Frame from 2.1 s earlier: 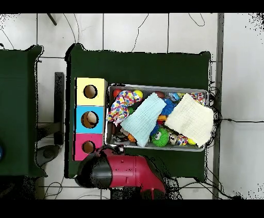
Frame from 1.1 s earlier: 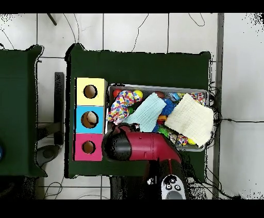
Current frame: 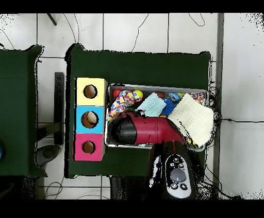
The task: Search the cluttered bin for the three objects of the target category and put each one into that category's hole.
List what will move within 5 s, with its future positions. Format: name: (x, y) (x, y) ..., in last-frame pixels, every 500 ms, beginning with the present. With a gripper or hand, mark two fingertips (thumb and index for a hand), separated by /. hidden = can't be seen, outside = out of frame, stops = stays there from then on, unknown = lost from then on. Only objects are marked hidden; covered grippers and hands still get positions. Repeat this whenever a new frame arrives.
light blue cloth: (144, 119) (144, 119) (144, 119) (143, 118) (142, 118) (142, 119) (141, 119) (141, 118) (141, 117) (141, 115) (137, 110)
polka-dot cloth bundle: (122, 107) (122, 107) (122, 107) (123, 108) (124, 109) (124, 110) (125, 111) (125, 110) (124, 107) (123, 105) (121, 102)
gripper: (132, 113)/(140, 111) (138, 112)/(146, 111) (139, 113)/(147, 112) (138, 119)/(145, 117) (137, 117)/(144, 116) (137, 117)/(144, 115) (140, 117)/(140, 117) (140, 117)/(140, 117) (140, 115)/(140, 115) (139, 112)/(139, 112) (134, 102)/(134, 102)

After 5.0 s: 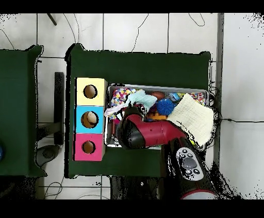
light blue cloth: (137, 110) (128, 107) (116, 105) (108, 105) (109, 105) (116, 107) (128, 109) (139, 111) (145, 112) (148, 112) (149, 113)
gripper: (134, 102)/(134, 102) (125, 98)/(125, 98) (109, 100)/(109, 100) (100, 102)/(100, 102) (105, 101)/(105, 101) (113, 103)/(113, 103) (127, 104)/(127, 103) (143, 106)/(143, 106) (144, 108)/(144, 108) (146, 108)/(146, 108) (150, 108)/(150, 108)

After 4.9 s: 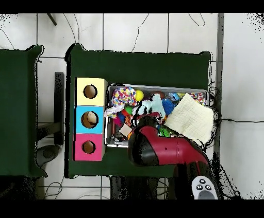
light blue cloth: (149, 113) (149, 115) (149, 117) (151, 118) (152, 118) (153, 118) (153, 118) (153, 117) (152, 116) (148, 116) (147, 115)
pink bowl: hidden hidden hidden hidden hidden hidden hidden hidden hidden (6, 55) (0, 102)
human hand: outside outside outside outside outside outside outside outside outside (16, 45)/(22, 62) (0, 95)/(3, 111)
gripper: (150, 108)/(150, 108) (147, 112)/(148, 112) (146, 116)/(146, 116) (149, 122)/(149, 122) (155, 122)/(155, 122) (155, 121)/(155, 121) (152, 120)/(159, 118) (153, 118)/(161, 116) (151, 116)/(159, 115) (142, 114)/(150, 113) (140, 117)/(148, 115)

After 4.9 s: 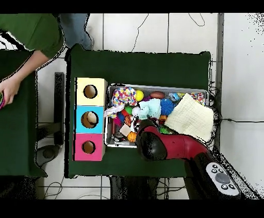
light blue cloth: (147, 115) (147, 115) (144, 115) (140, 116) (140, 115) (140, 114) (142, 112) (149, 110) (161, 111) (165, 111) (164, 110)
pink bowl: (0, 99) (0, 110) (0, 110) hidden (1, 106) (1, 107) hidden hidden hidden hidden (0, 110)
human hand: (0, 92)/(3, 107) (0, 102)/(3, 118) (0, 105)/(1, 109) outside (0, 151)/(0, 159) (0, 153)/(0, 160) outside outside outside outside outside
gripper: (140, 116)/(148, 115) (139, 118)/(147, 116) (126, 125)/(133, 123) (122, 128)/(129, 125) (123, 127)/(130, 124) (124, 126)/(131, 123) (128, 124)/(135, 120) (138, 120)/(144, 116) (158, 118)/(165, 115) (165, 118)/(173, 115) (163, 119)/(170, 116)

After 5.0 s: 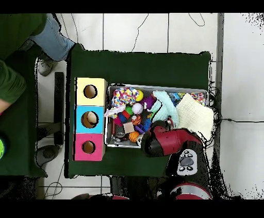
green spiky toy with eyes: hidden (159, 122) (159, 123) hidden (164, 136) stops
human hand: outside outside outside (0, 113)/(0, 124) (0, 111)/(4, 121) outside outside outside outside outside (3, 132)/(10, 138)
gripper: (163, 119)/(170, 116) (165, 124)/(173, 122) (169, 126)/(177, 125) (161, 130)/(170, 128) (150, 133)/(158, 131) (136, 137)/(144, 134) (130, 135)/(138, 132) (131, 135)/(138, 132) (134, 131)/(142, 128) (137, 127)/(144, 124) (138, 128)/(145, 125)

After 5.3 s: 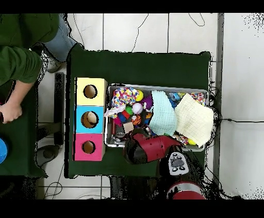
human hand: (0, 111)/(4, 123) (3, 116)/(12, 127) outside outside outside outside outside outside outside outside outside
gripper: (138, 125)/(145, 122) (137, 122)/(144, 120) (136, 120)/(143, 118) (135, 119)/(142, 117) (131, 117)/(138, 114) (130, 115)/(137, 112) (127, 114)/(134, 112) (126, 113)/(133, 111) (127, 110)/(128, 110) stops

